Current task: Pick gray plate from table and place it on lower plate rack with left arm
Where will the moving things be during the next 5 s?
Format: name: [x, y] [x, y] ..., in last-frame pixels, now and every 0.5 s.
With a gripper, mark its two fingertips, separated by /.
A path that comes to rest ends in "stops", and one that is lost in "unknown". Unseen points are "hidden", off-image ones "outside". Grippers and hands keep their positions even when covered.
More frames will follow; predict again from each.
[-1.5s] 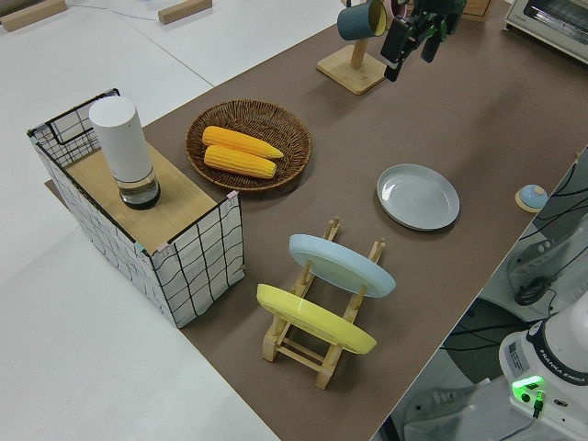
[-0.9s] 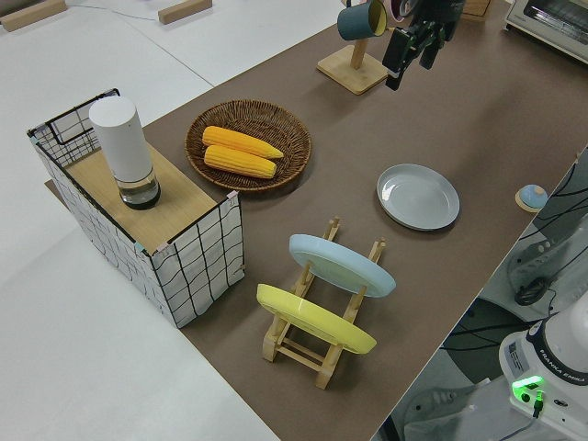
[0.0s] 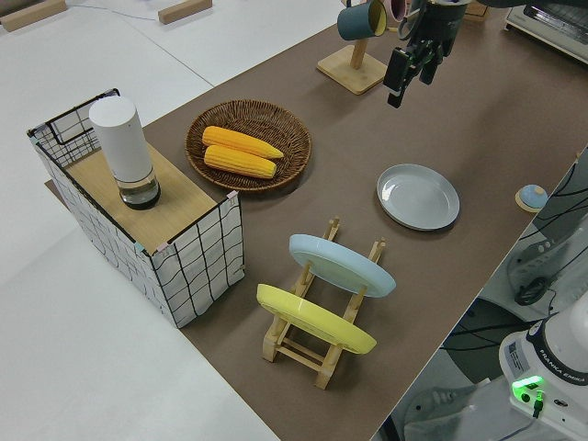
robot's left gripper: [422, 82]/[393, 103] [421, 108]/[394, 130] [419, 137]/[394, 160] [415, 162]/[391, 185] [412, 171]/[388, 194] [408, 179]/[385, 202] [404, 187]/[382, 210] [400, 192]/[377, 214] [398, 195]/[376, 217] [398, 196]/[376, 218] [391, 204]/[379, 215]

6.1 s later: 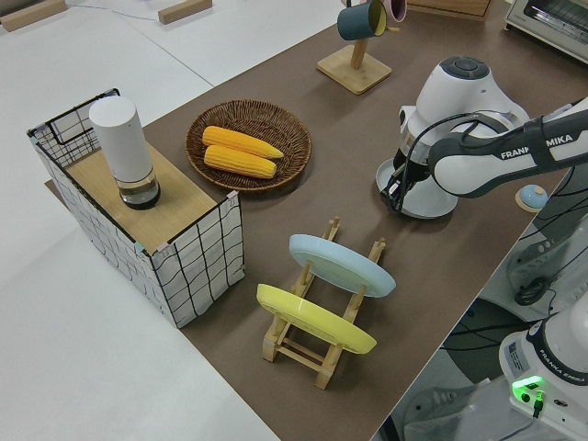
gray plate: [417, 187] [427, 172] [438, 156] [442, 150] [434, 160] [427, 171] [423, 178] [409, 189] [393, 201] [380, 211] [372, 218]
robot's left gripper: [391, 204]/[389, 206] [401, 187]/[401, 187] [412, 170]/[412, 171] [421, 153]/[421, 154] [414, 158]/[414, 158] [417, 157]/[417, 157] [418, 159]/[417, 159] [410, 170]/[410, 170] [398, 185]/[398, 185] [389, 192]/[389, 192] [380, 202]/[380, 202]

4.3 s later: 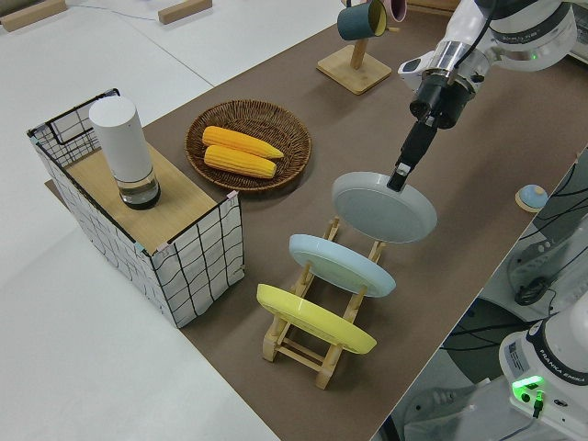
gray plate: [384, 208] [376, 215] [370, 218] [367, 215] [365, 218] [363, 222] stops
robot's left gripper: [391, 189]/[391, 189] [384, 198]/[384, 198] [378, 201]/[378, 201] [375, 197]/[375, 197] [372, 199]/[375, 196] [373, 195]/[381, 185] [378, 165]/[384, 162] [398, 123]/[396, 129] [424, 80]/[411, 92] [440, 49]/[418, 65] [447, 39]/[419, 54]

